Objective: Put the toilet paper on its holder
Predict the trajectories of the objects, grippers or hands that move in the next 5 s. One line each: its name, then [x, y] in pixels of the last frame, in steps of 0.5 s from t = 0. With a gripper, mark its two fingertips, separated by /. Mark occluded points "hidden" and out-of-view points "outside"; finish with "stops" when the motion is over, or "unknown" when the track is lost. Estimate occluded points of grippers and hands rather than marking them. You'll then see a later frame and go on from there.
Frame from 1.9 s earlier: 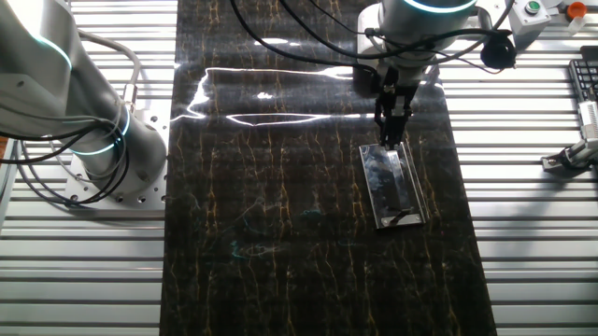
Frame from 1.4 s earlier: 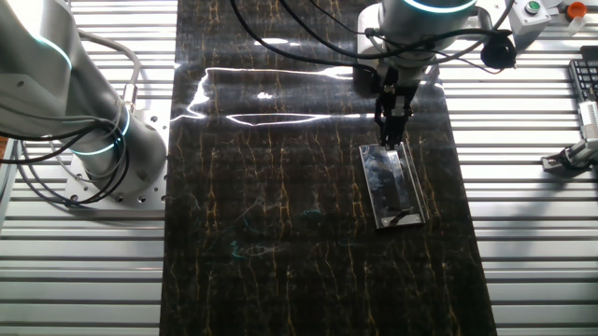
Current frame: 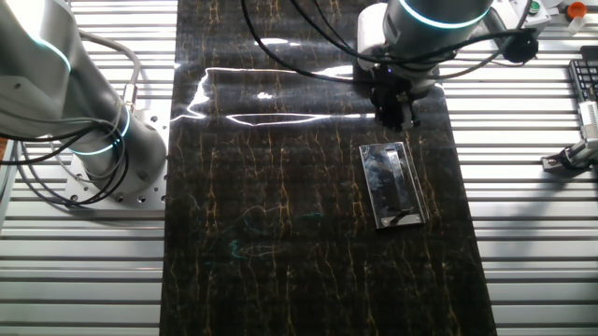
gripper: [380, 121]/[381, 122] [381, 117]/[381, 117] [380, 118]/[380, 118] [380, 117]/[380, 117] [381, 118]/[381, 118] [380, 118]/[380, 118] [381, 118]/[381, 118] [380, 116]/[380, 116] [381, 76]/[384, 78] [365, 44]/[380, 51] [353, 37]/[386, 47]

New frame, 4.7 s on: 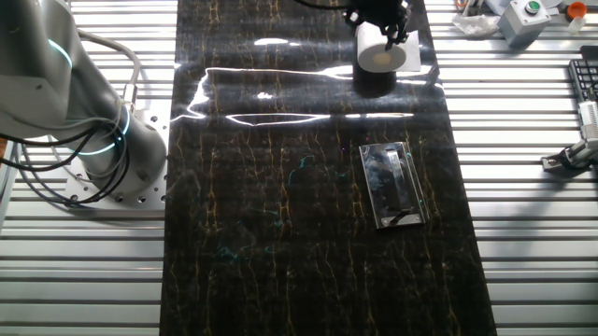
gripper: [358, 39]/[383, 48] [350, 39]/[387, 47] [351, 38]/[386, 48] [350, 38]/[386, 49] [349, 40]/[387, 47] [359, 24]/[404, 30] [363, 21]/[408, 23] [362, 25]/[407, 26] [362, 27]/[406, 28] [361, 28]/[405, 30] [360, 32]/[403, 33]

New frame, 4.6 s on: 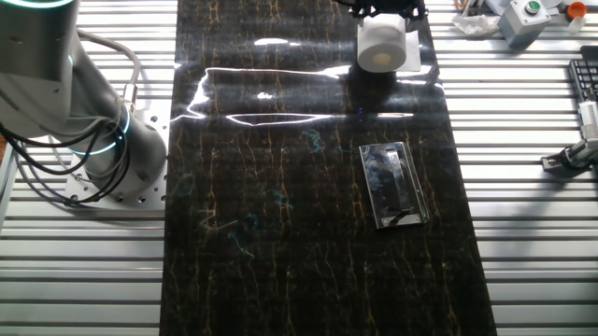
white toilet paper roll: [381, 40] [381, 40] [381, 40] [380, 40] [382, 43] [381, 52] [381, 62] [381, 65] stops
gripper: [361, 28]/[405, 30] [360, 32]/[403, 33] [360, 34]/[401, 35] [364, 33]/[399, 35] [364, 36]/[400, 37] [363, 44]/[399, 44] [364, 55]/[401, 56] stops

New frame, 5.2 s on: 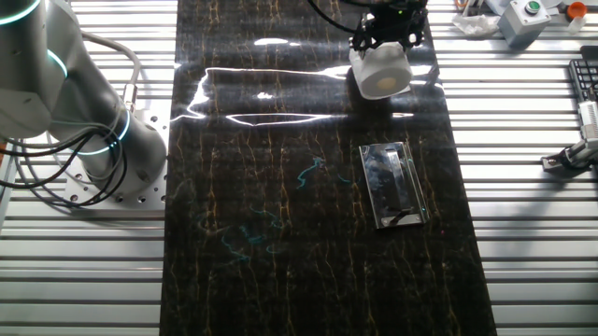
white toilet paper roll: [383, 68] [383, 78] [381, 89] [380, 103] [378, 119] [377, 126] [377, 125] [376, 125] [376, 125] [377, 124] [381, 125]
gripper: [364, 57]/[400, 54] [364, 64]/[401, 61] [362, 81]/[399, 77] [358, 95]/[395, 90] [355, 108]/[393, 102] [355, 114]/[392, 108] [356, 113]/[393, 107] [355, 111]/[392, 109] [356, 112]/[393, 109] [356, 112]/[393, 108] [361, 111]/[399, 107]

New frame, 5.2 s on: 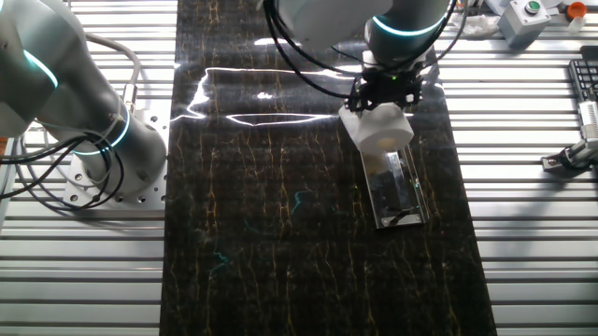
white toilet paper roll: [383, 126] [385, 134] [386, 142] [383, 152] [382, 156] [381, 159] [379, 161] stops
gripper: [362, 115]/[399, 110] [363, 123]/[400, 117] [363, 132]/[400, 124] [360, 141]/[398, 133] [359, 144]/[397, 135] [355, 149]/[393, 139] stops

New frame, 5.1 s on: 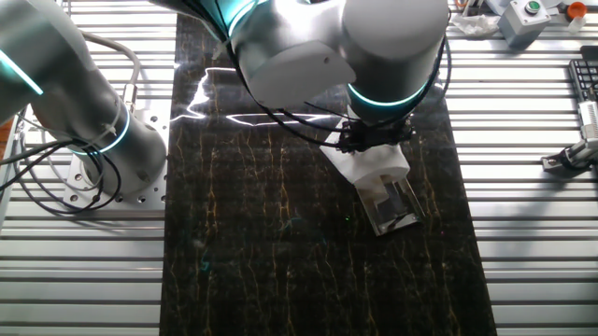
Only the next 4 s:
white toilet paper roll: [377, 163] [377, 167] [378, 180] [379, 187] [381, 186] [383, 185] [379, 185] [377, 178] [375, 173]
gripper: [354, 151]/[393, 143] [355, 158]/[393, 148] [354, 173]/[392, 160] [352, 181]/[390, 168] [352, 180]/[390, 167] [357, 178]/[395, 163] [352, 179]/[400, 158] [357, 168]/[407, 155] [360, 145]/[403, 141]

